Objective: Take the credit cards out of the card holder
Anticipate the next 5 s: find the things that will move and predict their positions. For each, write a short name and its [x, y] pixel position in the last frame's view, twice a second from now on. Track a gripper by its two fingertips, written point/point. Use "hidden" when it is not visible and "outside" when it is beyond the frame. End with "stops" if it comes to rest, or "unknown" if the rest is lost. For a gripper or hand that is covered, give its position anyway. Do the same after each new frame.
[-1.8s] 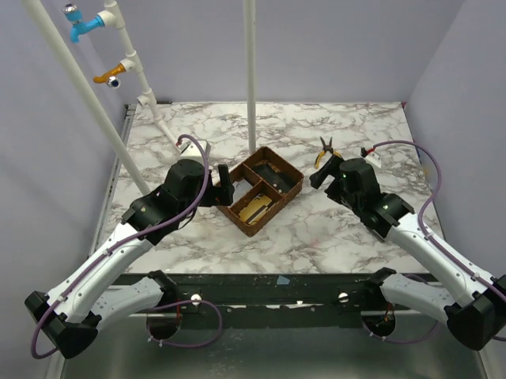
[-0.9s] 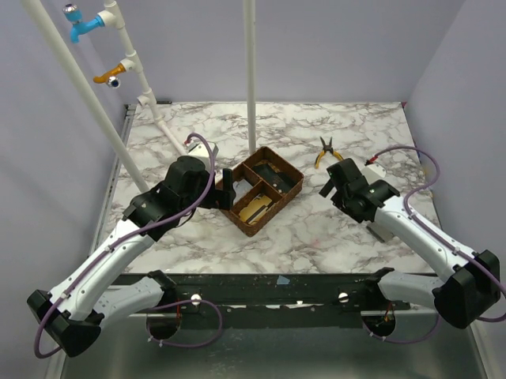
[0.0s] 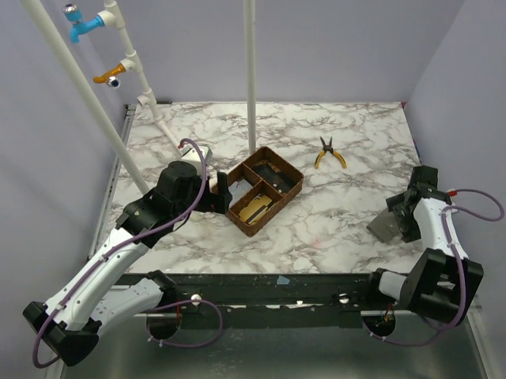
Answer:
grey card holder: [385, 226] [383, 220] [373, 211] [346, 201] [316, 214] [304, 241] [299, 252] stops
robot's left gripper: [203, 191]/[231, 196] [202, 191]/[230, 196] [200, 190]/[228, 194] [201, 190]/[229, 194] [204, 195]/[232, 197] [223, 225]/[248, 227] [243, 237]/[259, 237] [243, 242]/[257, 241] [244, 242]/[256, 241] [244, 242]/[255, 241] [254, 243]/[261, 243]
robot's right gripper: [390, 212]/[402, 237] [386, 204]/[394, 229] [372, 199]/[385, 220] [338, 192]/[351, 200] [295, 217]/[310, 221] [289, 250]/[310, 253] [296, 245]/[313, 246] [299, 244]/[310, 244] [300, 246]/[310, 246] [304, 247]/[304, 247] [298, 247]/[298, 247]

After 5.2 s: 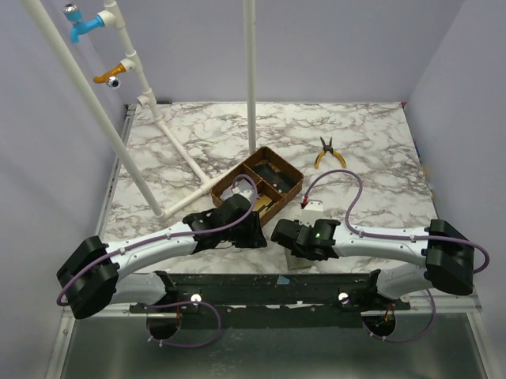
grey card holder: [299, 253] [299, 253] [299, 253] [286, 253] [280, 253] [281, 253] [281, 253] [286, 250] stops
robot's left gripper: [260, 244]/[266, 244] [261, 244]/[267, 244] [262, 245]/[267, 245] [269, 245]/[273, 245] [275, 252]/[275, 252] [276, 252]/[276, 252] [276, 252]/[276, 252] [278, 245]/[284, 245] [277, 245]/[285, 246] [278, 243]/[286, 244] [276, 248]/[279, 248]
robot's right gripper: [296, 247]/[303, 247] [298, 249]/[307, 249] [302, 249]/[304, 249] [291, 250]/[292, 250] [284, 250]/[285, 251] [288, 252]/[289, 252] [298, 248]/[298, 249] [296, 238]/[296, 238] [297, 237]/[297, 237] stops

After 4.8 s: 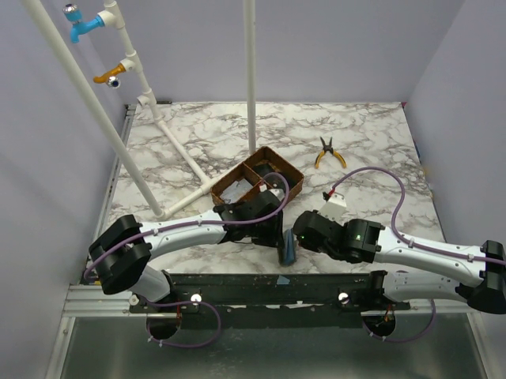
grey card holder: [286, 249] [285, 249] [289, 251] [292, 253] [296, 254] [298, 254] [297, 255] [296, 255] [296, 255] [297, 253] [299, 252]
robot's left gripper: [277, 245]/[284, 246] [276, 250]/[276, 250] [274, 253]/[274, 253] [270, 252]/[275, 253] [271, 252]/[272, 252] [278, 251]/[278, 251] [279, 253]/[279, 253] [278, 257]/[278, 257] [284, 256]/[284, 256] [292, 254]/[292, 254] [300, 251]/[300, 251]
robot's right gripper: [299, 236]/[299, 236] [304, 236]/[304, 236] [308, 234]/[308, 234] [315, 243]/[315, 243] [325, 246]/[325, 246] [321, 239]/[321, 239] [321, 240]/[321, 240] [321, 241]/[321, 241] [321, 242]/[321, 242] [315, 235]/[321, 238] [313, 226]/[322, 229]

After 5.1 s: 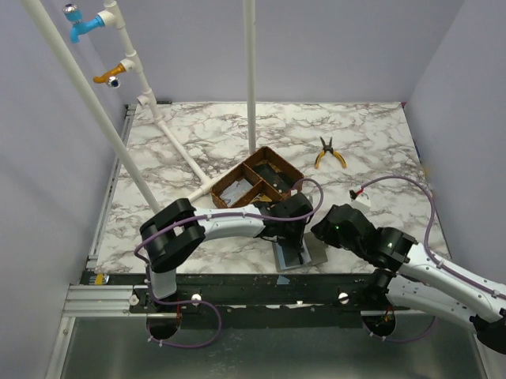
robot's left gripper: [302, 250]/[302, 250] [305, 245]/[305, 245] [305, 242]/[305, 242] [294, 241]/[298, 242] [285, 249]/[288, 250] [282, 252]/[283, 252] [277, 251]/[278, 251] [276, 250]/[276, 250] stops
robot's right gripper: [313, 228]/[319, 231] [307, 247]/[308, 248] [309, 253]/[309, 253] [313, 246]/[315, 247] [306, 239]/[317, 244] [301, 239]/[316, 246] [282, 246]/[297, 254] [280, 235]/[295, 242] [291, 238]/[300, 241] [293, 243]/[299, 245] [293, 245]/[297, 247]

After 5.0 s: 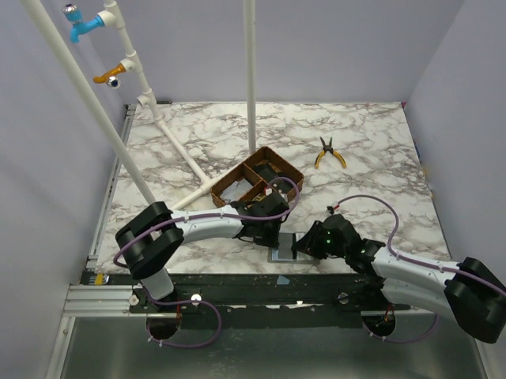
black credit card: [287, 246] [289, 246] [289, 245] [290, 245] [291, 246] [291, 247] [292, 247] [291, 246] [291, 246] [293, 246] [297, 247]
robot's right gripper: [293, 245]/[297, 247] [293, 247]/[295, 248] [295, 247]/[295, 247] [296, 246]/[296, 246] [297, 247]/[297, 247] [298, 248]/[298, 248] [298, 248]/[300, 249] [298, 248]/[298, 249] [298, 247]/[298, 247] [301, 247]/[301, 247] [305, 250]/[305, 250]

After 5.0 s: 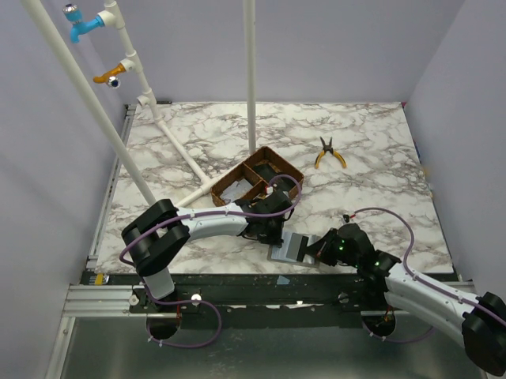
black credit card: [297, 247] [303, 248] [306, 248] [310, 249] [310, 245] [310, 238] [304, 229] [292, 219] [282, 213] [280, 214] [274, 193]
robot's left gripper: [280, 244]/[280, 244] [280, 244]/[280, 244] [280, 244]/[280, 244] [280, 244]/[280, 244] [278, 244]/[278, 244] [266, 232]/[281, 235] [259, 221]/[281, 221] [271, 222]/[286, 218] [280, 219]/[282, 218] [280, 219]/[280, 219] [274, 197]/[274, 197]
robot's right gripper: [305, 250]/[305, 250] [310, 250]/[310, 250] [314, 249]/[314, 249] [317, 250]/[317, 250] [318, 246]/[318, 246] [315, 238]/[315, 238] [311, 229]/[311, 229] [298, 217]/[298, 217] [290, 214]/[290, 214] [288, 209]/[298, 219] [306, 198]/[321, 212]

